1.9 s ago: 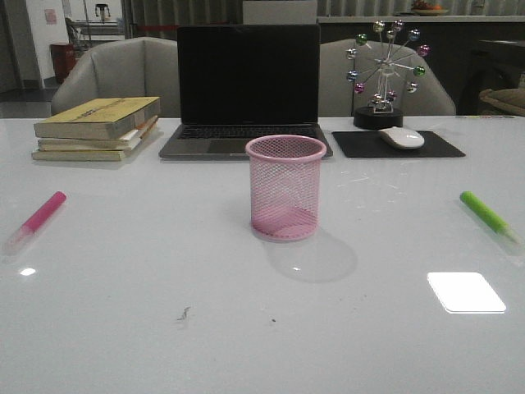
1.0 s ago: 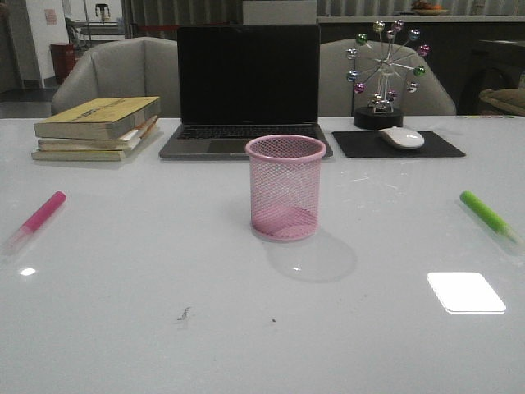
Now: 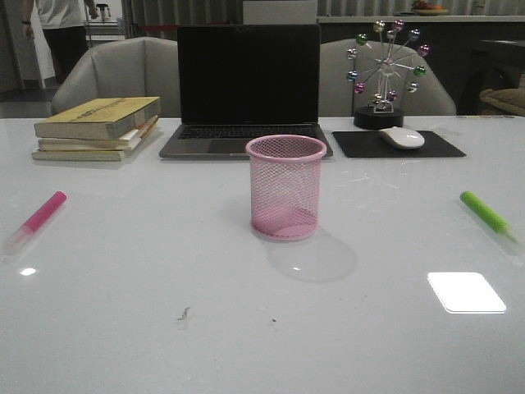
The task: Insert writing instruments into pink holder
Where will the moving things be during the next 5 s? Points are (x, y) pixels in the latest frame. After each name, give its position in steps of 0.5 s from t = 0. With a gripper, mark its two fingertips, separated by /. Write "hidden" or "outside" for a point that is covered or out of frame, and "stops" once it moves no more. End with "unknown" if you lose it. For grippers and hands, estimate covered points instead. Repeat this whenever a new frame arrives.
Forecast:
green highlighter pen: (491, 218) (491, 218) (491, 218) (491, 218) (491, 218) (491, 218) (491, 219) (493, 221) (439, 89) (345, 35) (279, 105)
robot's right gripper: outside outside outside outside (469, 163)/(508, 164) (459, 211)/(496, 212) (457, 216)/(489, 216) (464, 212)/(486, 211) (438, 45)/(462, 45) outside (256, 86)/(277, 84)

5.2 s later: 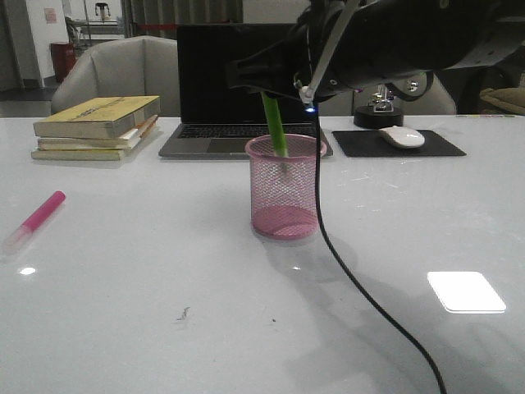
green highlighter pen: (276, 133) (284, 173) stops
pink highlighter pen: (35, 222) (35, 222) (35, 222) (35, 222) (35, 222) (35, 222) (35, 222) (35, 222) (35, 222) (52, 181) (100, 81)
robot's left gripper: outside outside outside outside outside (25, 93)/(57, 92) (38, 167)/(68, 167) (40, 205)/(70, 205) (39, 218)/(69, 218) (46, 218)/(61, 218) (105, 88)/(118, 87)
robot's right gripper: (253, 85)/(279, 84) (301, 49)/(332, 48) outside outside outside outside outside outside outside stops

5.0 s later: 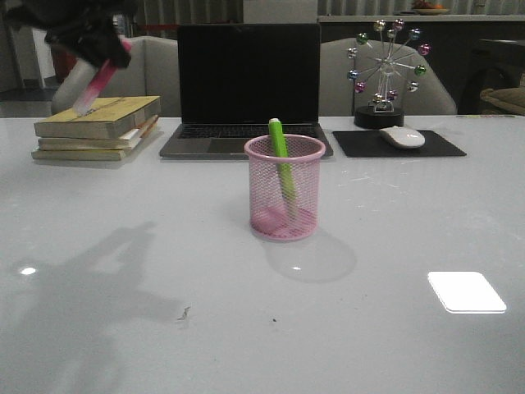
pink highlighter pen: (102, 77) (223, 35) (264, 70) (282, 126) (297, 171) (295, 174) stops
robot's left gripper: (108, 79)/(122, 78) outside (290, 31)/(307, 29) (298, 77)/(314, 74) (297, 114)/(325, 111) (255, 44)/(285, 40) outside outside outside stops

